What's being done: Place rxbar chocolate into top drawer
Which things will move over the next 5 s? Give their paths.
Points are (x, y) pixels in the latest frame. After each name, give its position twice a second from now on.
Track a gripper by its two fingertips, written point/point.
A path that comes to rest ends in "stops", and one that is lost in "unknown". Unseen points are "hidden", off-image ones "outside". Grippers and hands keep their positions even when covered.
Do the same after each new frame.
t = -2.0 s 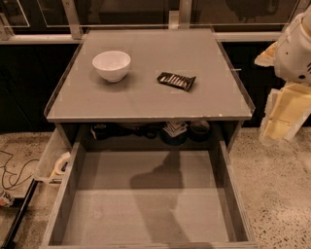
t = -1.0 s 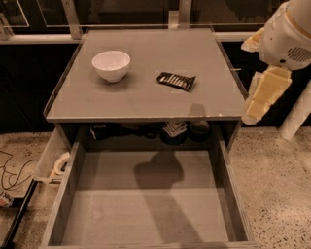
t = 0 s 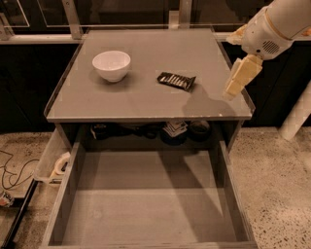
robot gripper: (226, 98)/(227, 40) (218, 97)/(219, 43) (205, 93)/(208, 48) (197, 94)/(202, 54) (190, 94)/(196, 59) (184, 95)/(192, 63) (176, 92)/(187, 61) (174, 92)/(185, 62) (174, 90)/(182, 66) (174, 86)/(180, 70) (175, 83)/(179, 71)

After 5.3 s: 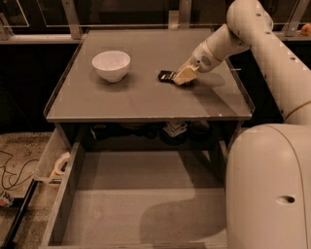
black rxbar chocolate bar: (176, 78) (175, 78) (173, 78) (175, 78) (188, 81) (203, 90) (214, 128) (208, 140) (194, 166) (181, 184) (176, 190)
robot gripper: (176, 82)/(178, 72) (175, 82)/(178, 72) (173, 81)/(175, 71) (176, 81)/(179, 70) (188, 84)/(190, 72) (203, 93)/(206, 81) (214, 132)/(218, 118) (208, 144)/(211, 129) (194, 169)/(198, 155) (181, 178)/(182, 170) (176, 180)/(176, 175)

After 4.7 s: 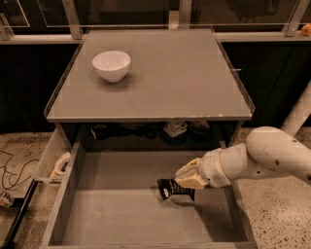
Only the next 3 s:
black rxbar chocolate bar: (176, 190) (172, 190) (160, 191) (156, 190) (156, 190) (156, 194) (155, 197)
robot gripper: (176, 180)/(176, 175) (173, 181)/(173, 175) (163, 183)/(164, 178) (159, 183)/(160, 178) (159, 183)/(160, 178) (158, 194)/(167, 168) (158, 205)/(175, 158)

